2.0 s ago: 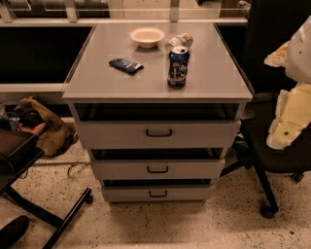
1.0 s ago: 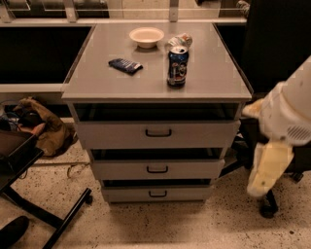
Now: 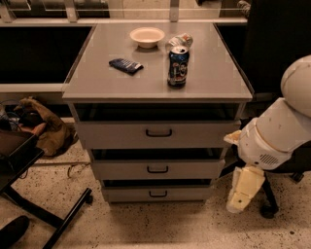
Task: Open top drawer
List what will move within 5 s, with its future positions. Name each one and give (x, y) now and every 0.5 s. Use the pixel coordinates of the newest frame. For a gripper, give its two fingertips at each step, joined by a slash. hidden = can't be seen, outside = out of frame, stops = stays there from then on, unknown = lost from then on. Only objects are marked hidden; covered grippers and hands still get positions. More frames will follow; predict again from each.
cream two-finger robot gripper: (225, 139)/(232, 209) (219, 137)/(213, 197) (215, 134)/(203, 190) (211, 130)/(197, 184) (206, 124)/(189, 175) (203, 117)/(182, 165) (197, 111)/(174, 159) (186, 112)/(166, 160) (173, 113)/(157, 161) (172, 115)/(159, 164) (171, 116)/(160, 167)

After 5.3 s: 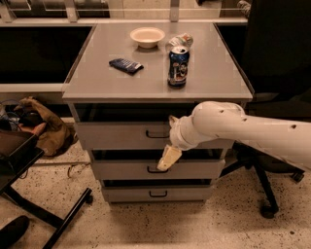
gray drawer with black handle: (158, 127) (158, 126) (158, 126) (158, 127) (158, 128) (158, 131) (158, 133) (158, 134) (158, 136) (158, 140) (159, 143)
cream two-finger robot gripper: (171, 117)/(160, 168) (167, 115)/(156, 167) (166, 115)/(155, 167) (166, 115)/(156, 167) (166, 117)/(157, 170) (167, 125)/(162, 177) (166, 129)/(164, 181) (165, 130)/(163, 183) (164, 132)/(163, 185) (164, 141)/(165, 192) (164, 146)/(167, 198)

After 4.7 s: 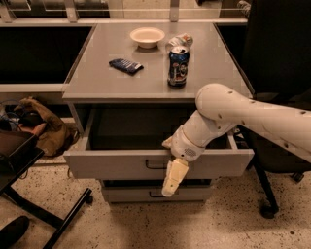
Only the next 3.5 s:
gray drawer with black handle: (158, 142) (159, 144) (159, 146) (159, 150) (159, 154) (160, 159) (160, 164) (160, 164)
cream two-finger robot gripper: (163, 144)/(166, 194) (164, 147)/(167, 200) (168, 151)/(171, 207) (172, 157)/(175, 215) (174, 166)/(178, 226) (179, 175)/(185, 237) (188, 185)/(199, 247) (196, 183)/(208, 247)

